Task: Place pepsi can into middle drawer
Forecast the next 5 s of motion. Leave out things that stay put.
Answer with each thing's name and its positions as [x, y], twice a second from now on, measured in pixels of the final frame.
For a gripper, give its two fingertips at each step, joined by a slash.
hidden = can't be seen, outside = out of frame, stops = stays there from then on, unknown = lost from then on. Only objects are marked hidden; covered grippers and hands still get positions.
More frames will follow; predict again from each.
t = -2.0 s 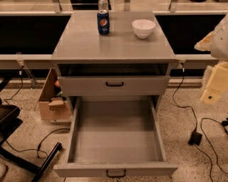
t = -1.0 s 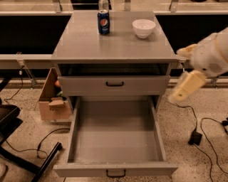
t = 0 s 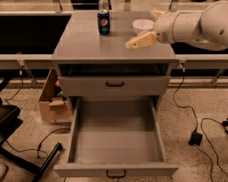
white robot gripper with yellow fingers: [127, 46]/[151, 12] [128, 43]/[154, 10] [126, 40]/[155, 8] [119, 29]/[149, 7] [107, 23]/[138, 4] [101, 21]/[128, 3] [102, 20]/[126, 4] [99, 18]/[121, 6] [97, 20]/[119, 9] [92, 21]/[113, 11] [91, 23]/[107, 14]

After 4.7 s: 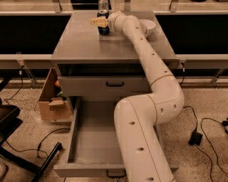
blue pepsi can: [104, 22] [102, 23] [101, 23] [99, 23] [97, 18] [103, 11] [112, 8] [122, 13] [129, 32] [129, 60] [127, 74]
white robot gripper with yellow fingers: [90, 22]/[111, 12] [91, 23]/[106, 15] [92, 24]/[101, 17] [92, 24]/[97, 19] [90, 21]/[94, 16] [94, 12]/[99, 7] [103, 7]/[108, 3] [112, 13]/[118, 7] [120, 35]/[126, 25] [120, 63]/[126, 54] [119, 77]/[124, 68]

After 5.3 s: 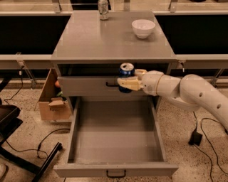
blue pepsi can: [126, 78] [120, 104] [113, 118] [104, 125] [100, 128] [98, 129] [97, 130] [98, 129] [98, 132] stops
white robot gripper with yellow fingers: [118, 81]/[123, 72] [113, 108]/[117, 98] [107, 122]/[110, 113] [99, 129]/[102, 120] [95, 132]/[98, 123] [94, 134]/[96, 124] [92, 135]/[94, 125] [92, 134]/[96, 123] [92, 139]/[101, 119] [93, 143]/[106, 117] [96, 145]/[109, 119]

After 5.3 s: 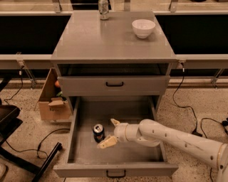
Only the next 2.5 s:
white robot gripper with yellow fingers: [98, 146]/[112, 120] [100, 157]/[115, 130] [101, 154]/[117, 128] [102, 149]/[118, 123] [106, 145]/[122, 119] [128, 136]/[141, 109]

